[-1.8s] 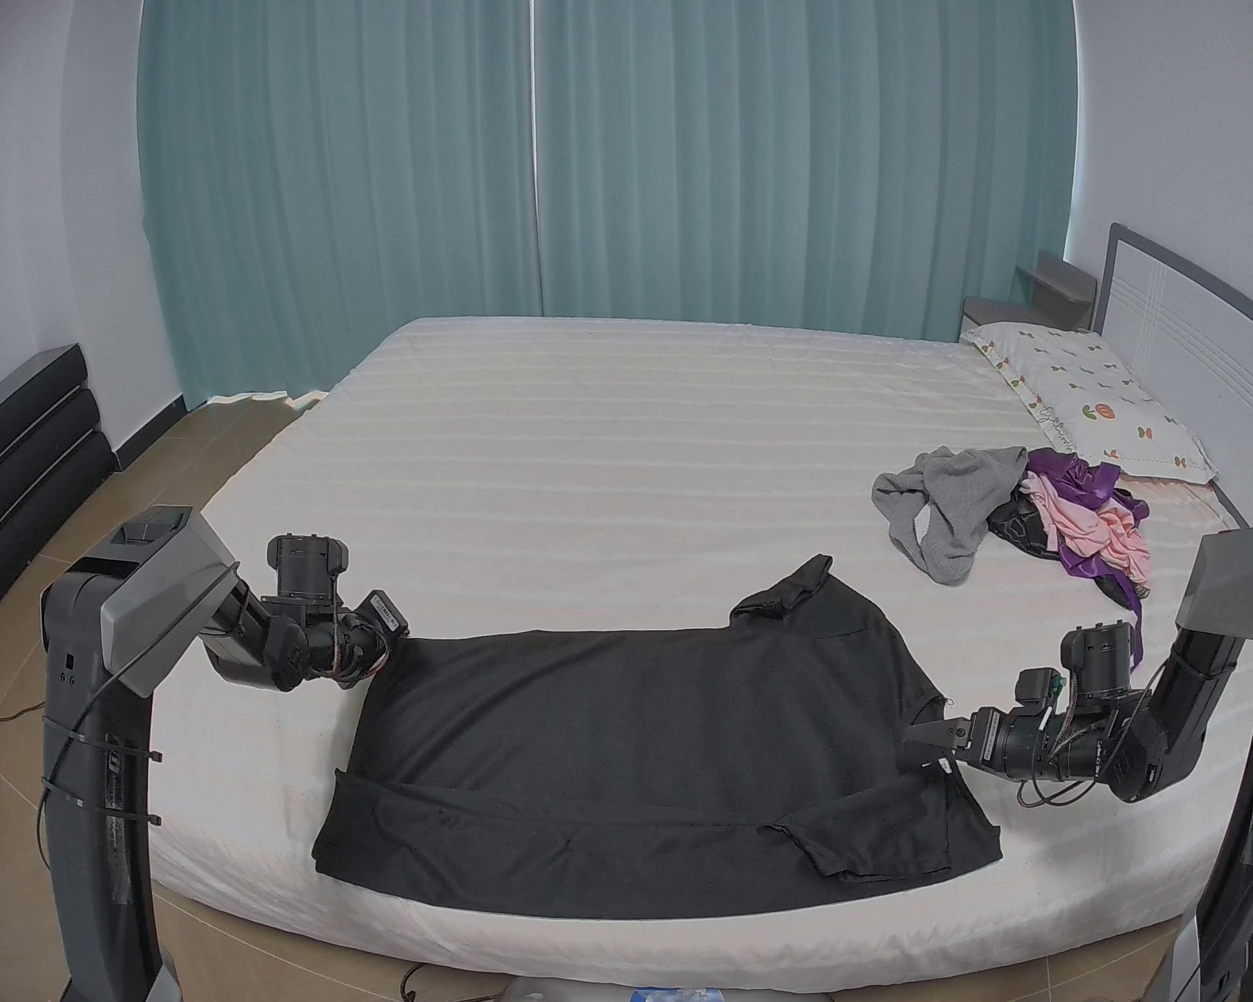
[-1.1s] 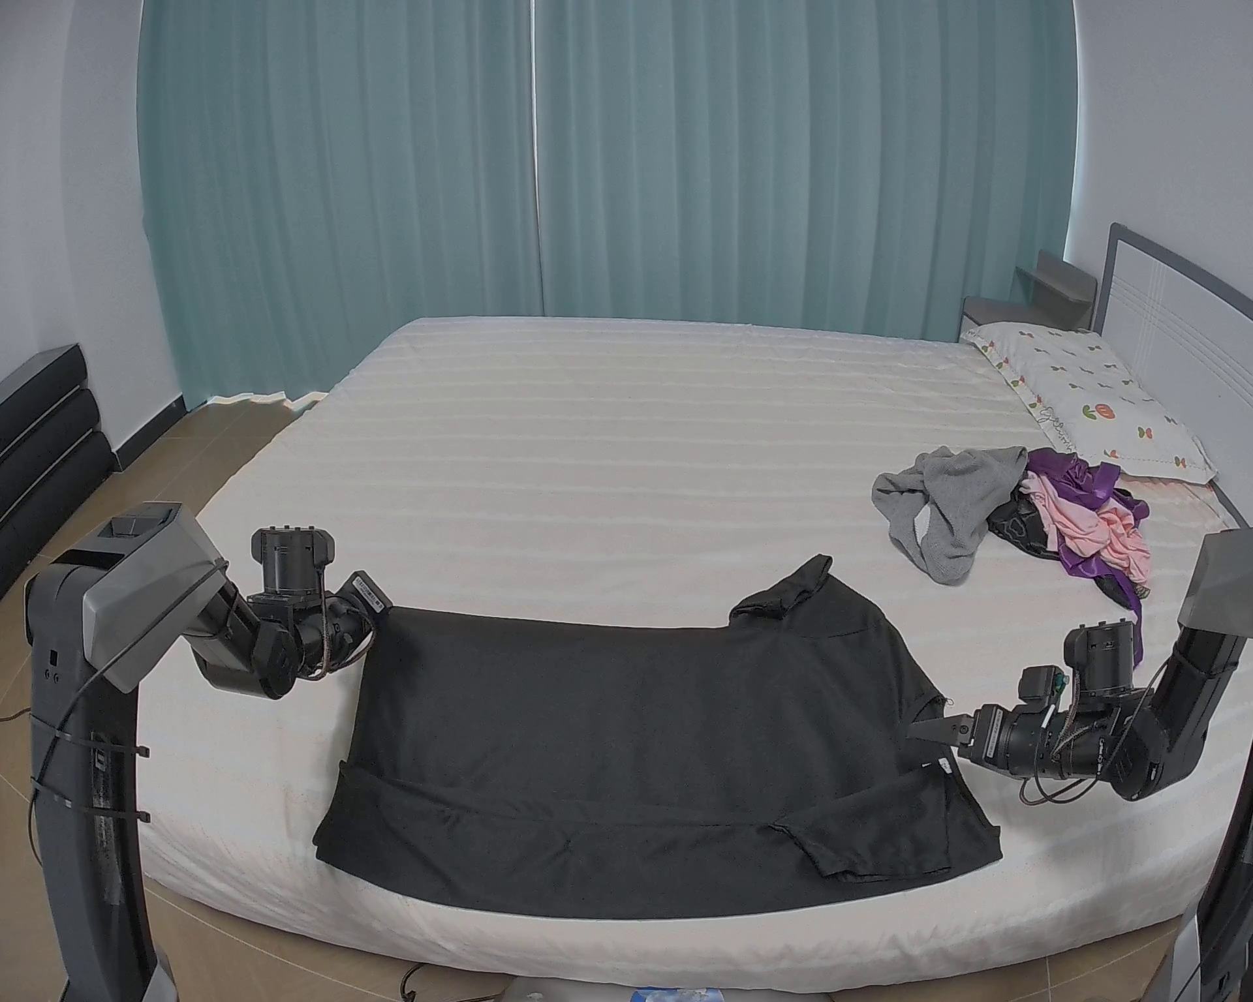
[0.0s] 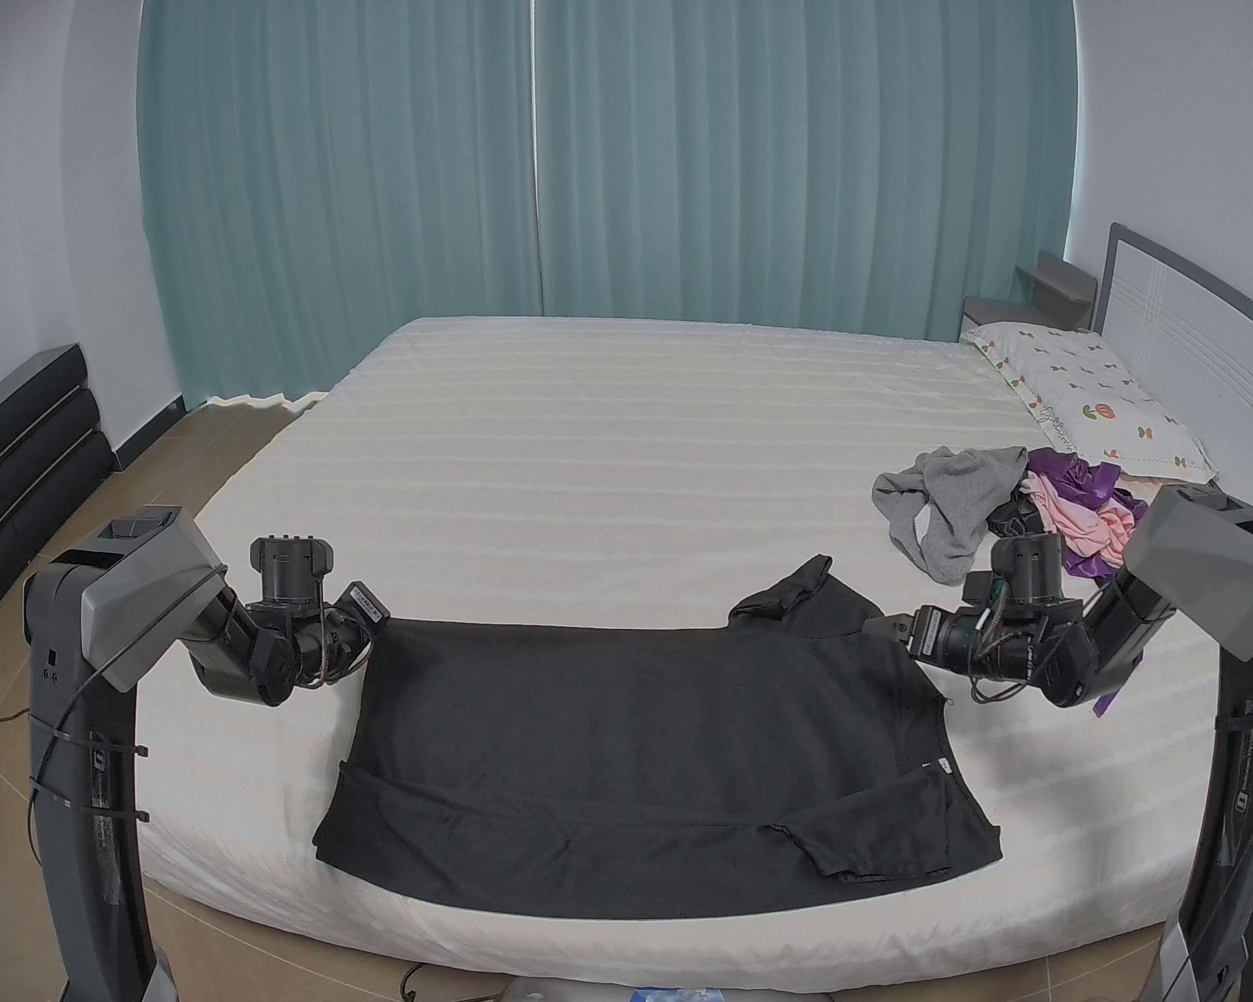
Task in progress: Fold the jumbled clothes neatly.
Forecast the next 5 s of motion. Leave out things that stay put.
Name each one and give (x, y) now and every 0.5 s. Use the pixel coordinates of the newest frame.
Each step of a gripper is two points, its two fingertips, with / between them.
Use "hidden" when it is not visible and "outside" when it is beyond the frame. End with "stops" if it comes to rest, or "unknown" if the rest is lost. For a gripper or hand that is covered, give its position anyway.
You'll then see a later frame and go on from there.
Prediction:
black T-shirt: (660, 755) (660, 755) (660, 755) (660, 755) (658, 746) (656, 734) (654, 744) (655, 751) (654, 744) (654, 760) (659, 782)
robot's left gripper: (376, 627)/(378, 624) (375, 633)/(378, 630) (374, 632)/(377, 629) (375, 631)/(377, 628) (365, 611)/(368, 608) (352, 593)/(354, 590) (349, 599)/(351, 596) (348, 613)/(351, 610) (342, 596)/(345, 592) (341, 629)/(344, 626) (341, 676)/(344, 673)
robot's right gripper: (868, 633)/(926, 654) (835, 615)/(894, 635) (840, 601)/(896, 625) (878, 614)/(881, 615) (892, 583)/(895, 585) (909, 561)/(911, 563) (911, 587)/(913, 589) (921, 591)/(924, 593) (920, 580)/(922, 582) (930, 618)/(932, 621) (941, 668)/(944, 670)

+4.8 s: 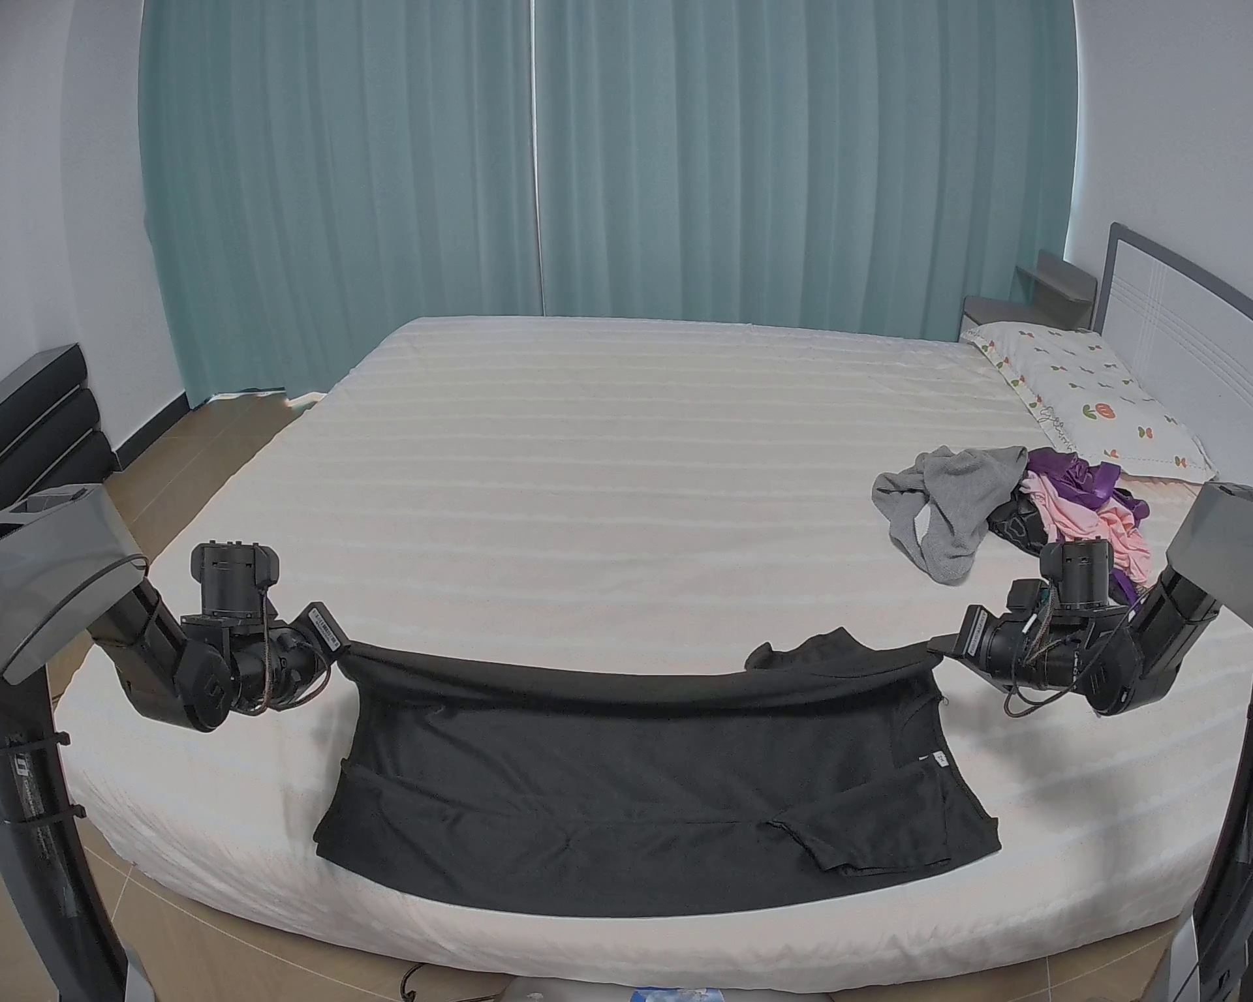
robot's left gripper: (338, 652)/(341, 649) (343, 714)/(347, 711) (343, 743)/(352, 736) (319, 742)/(376, 691) (335, 705)/(386, 649) (321, 737)/(367, 670) (331, 747)/(381, 681) (344, 733)/(396, 670) (359, 695)/(361, 692) (351, 681)/(355, 677) (351, 680)/(354, 676)
robot's right gripper: (933, 649)/(936, 651) (945, 702)/(948, 703) (938, 735)/(942, 737) (916, 685)/(966, 716) (913, 661)/(957, 703) (922, 660)/(970, 703) (913, 685)/(959, 738) (910, 682)/(959, 733) (887, 685)/(939, 740) (860, 686)/(910, 746) (854, 671)/(900, 735)

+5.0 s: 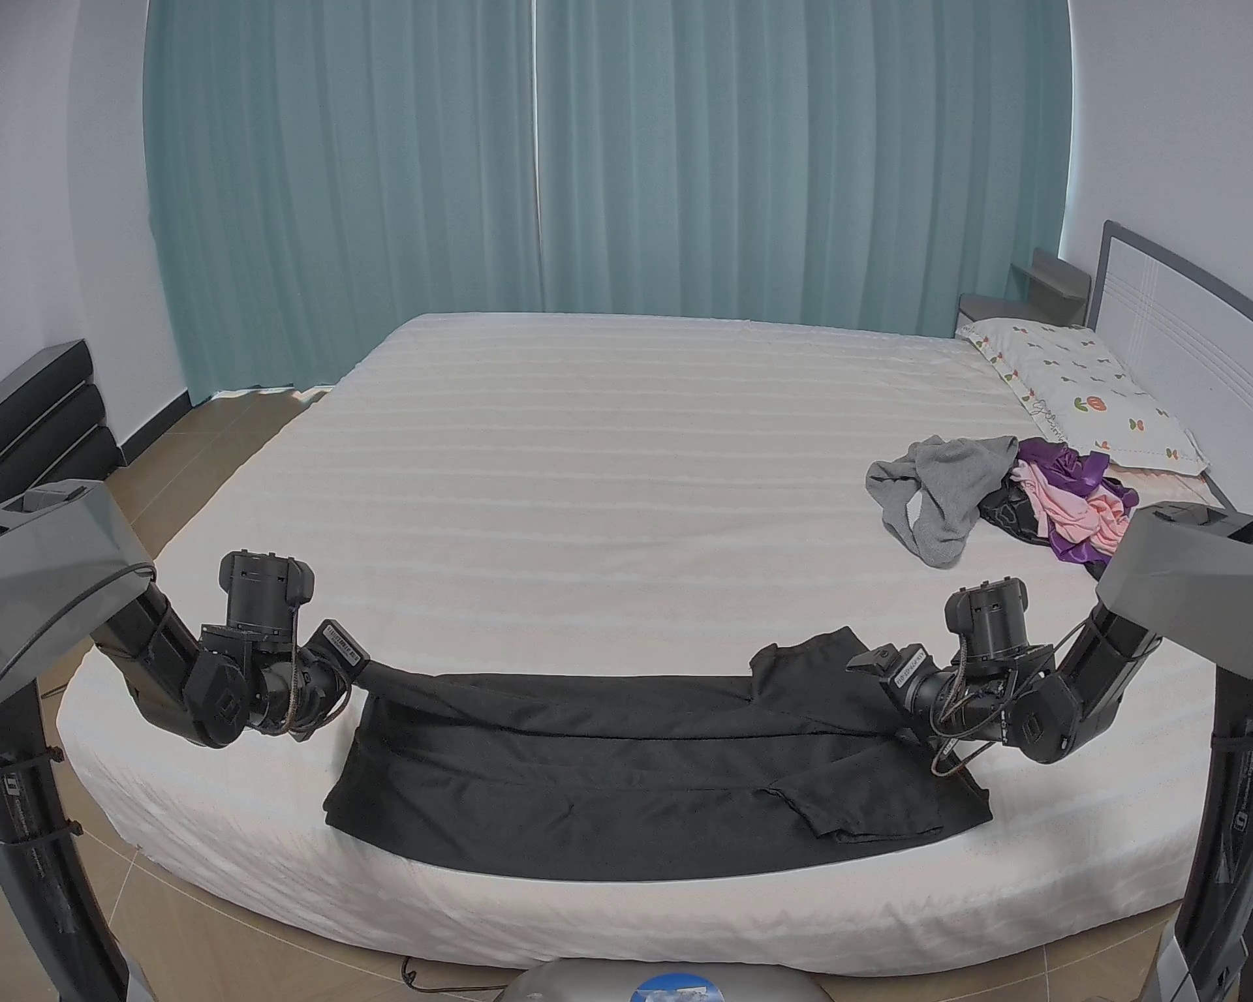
black T-shirt: (664, 765) (664, 765) (664, 765) (662, 763) (650, 740) (657, 756) (662, 765) (663, 770) (664, 780) (664, 789) (664, 795)
robot's left gripper: (351, 680)/(354, 676) (351, 680)/(354, 676) (352, 682)/(355, 678) (351, 673)/(354, 669) (343, 607)/(346, 603) (339, 708)/(342, 705) (319, 744)/(368, 705) (303, 713)/(356, 656) (328, 713)/(375, 653) (348, 689)/(394, 631) (358, 711)/(405, 667)
robot's right gripper: (854, 671)/(900, 735) (858, 685)/(907, 745) (883, 710)/(888, 716) (894, 673)/(897, 677) (907, 617)/(909, 620) (908, 709)/(911, 712) (885, 713)/(921, 742) (904, 629)/(953, 682) (902, 642)/(950, 695) (904, 652)/(952, 704) (913, 657)/(960, 708)

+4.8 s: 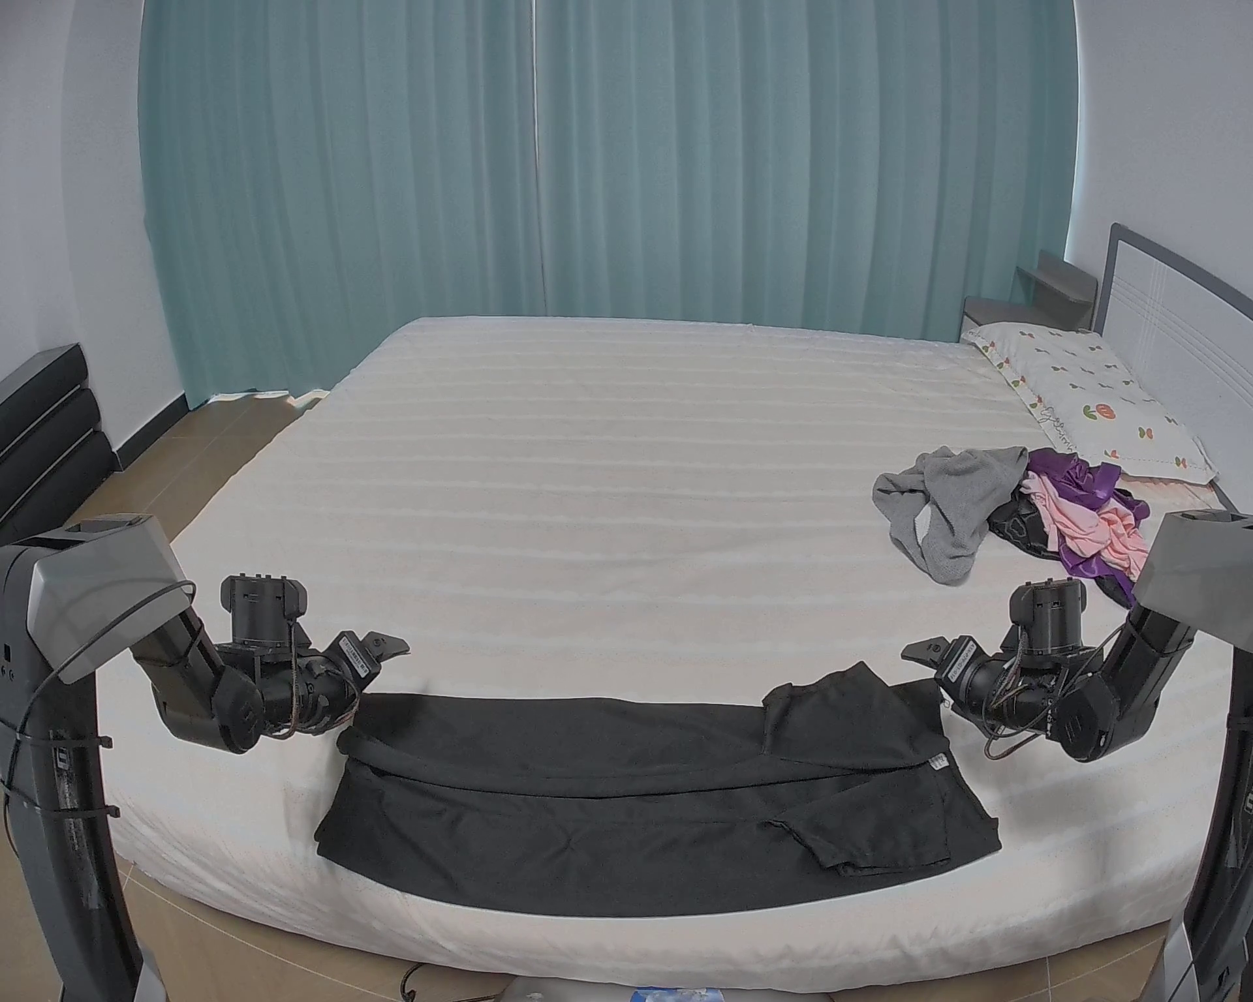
black T-shirt: (664, 795) (663, 794) (662, 793) (662, 791) (666, 785) (666, 787) (664, 763) (663, 736) stops
robot's left gripper: (355, 702)/(405, 651) (375, 696)/(378, 694) (362, 694)/(365, 691) (362, 693)/(365, 690) (363, 686)/(366, 683) (327, 713)/(370, 653) (309, 775)/(352, 710) (325, 820)/(380, 763) (344, 796)/(401, 742) (373, 775)/(377, 771) (373, 777)/(377, 773)
robot's right gripper: (906, 658)/(954, 709) (917, 656)/(963, 706) (904, 670)/(949, 716) (928, 682)/(932, 686) (939, 675)/(943, 679) (928, 631)/(971, 681) (952, 674)/(995, 724) (960, 704)/(1001, 753) (952, 715)/(994, 762) (947, 738)/(992, 783) (912, 758)/(963, 796)

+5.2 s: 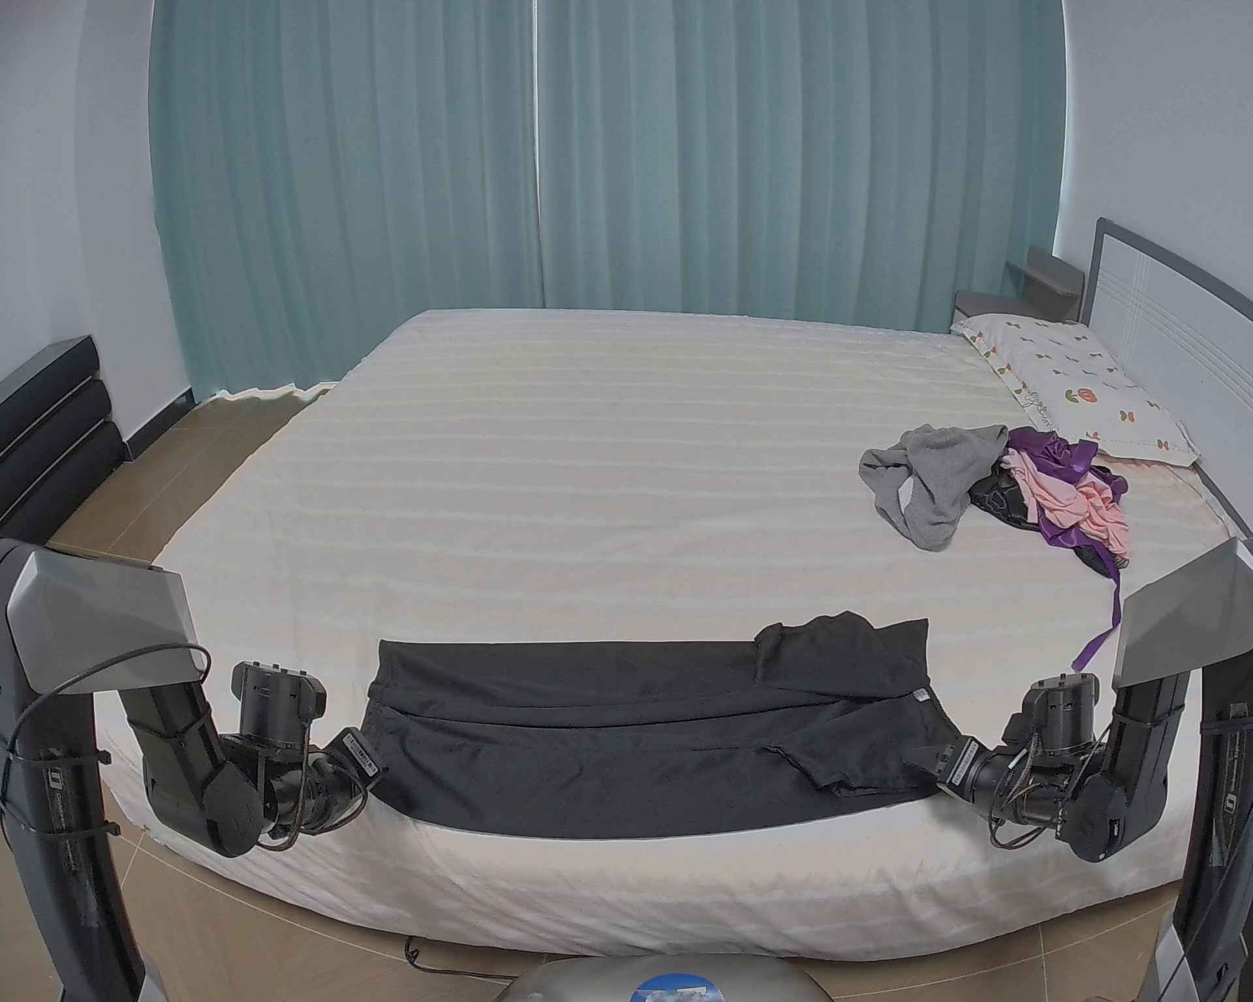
black T-shirt: (662, 728) (662, 728) (664, 728) (664, 737) (664, 742) (664, 742) (664, 742) (664, 742) (664, 742) (664, 742) (664, 756)
robot's left gripper: (373, 777)/(377, 773) (370, 772)/(374, 769) (349, 756)/(352, 752) (344, 783)/(353, 775) (317, 792)/(373, 735) (318, 741)/(370, 679) (376, 727)/(429, 666) (391, 730)/(446, 673) (361, 731)/(412, 672) (324, 710)/(371, 647) (321, 702)/(366, 637)
robot's right gripper: (909, 759)/(949, 789) (937, 771)/(940, 774) (944, 786)/(947, 788) (941, 813)/(946, 815) (943, 754)/(998, 787) (968, 723)/(1018, 760) (958, 736)/(1008, 773) (946, 750)/(998, 784) stops

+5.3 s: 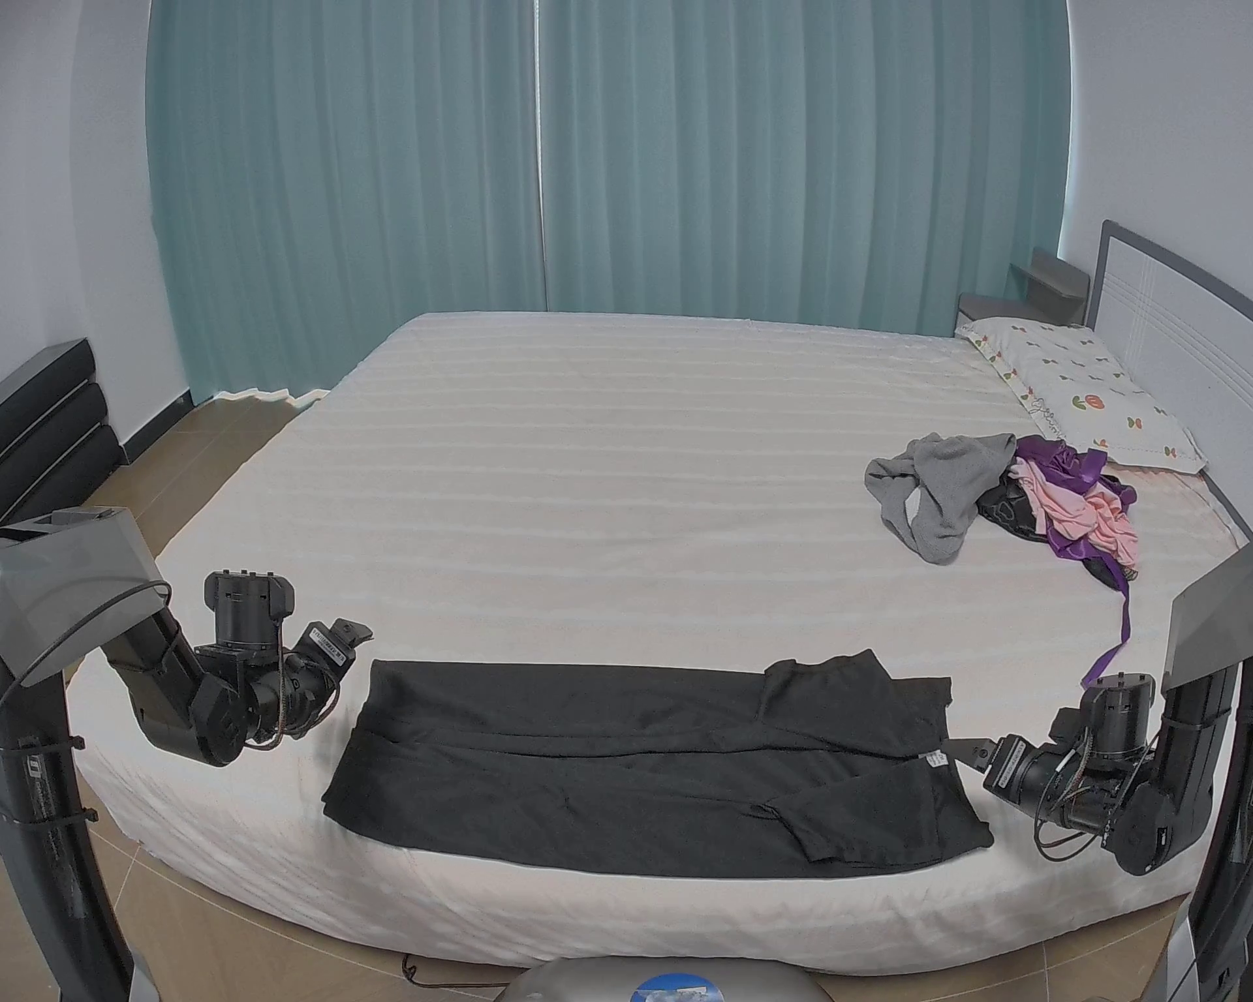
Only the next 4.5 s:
robot's left gripper: (323, 703)/(368, 638) (339, 725)/(391, 668) (372, 736)/(380, 730) (358, 745)/(361, 742) (330, 740)/(387, 690) (358, 675)/(411, 624) (375, 683)/(400, 661) (376, 677)/(379, 674) (375, 680)/(378, 677) (361, 699)/(392, 672)
robot's right gripper: (945, 750)/(996, 784) (945, 745)/(996, 779) (943, 748)/(995, 782) (943, 750)/(994, 783) (943, 749)/(994, 783) (942, 743)/(993, 776) (935, 724)/(986, 757) (908, 699)/(960, 732) (923, 694)/(948, 711) (938, 699)/(947, 706)

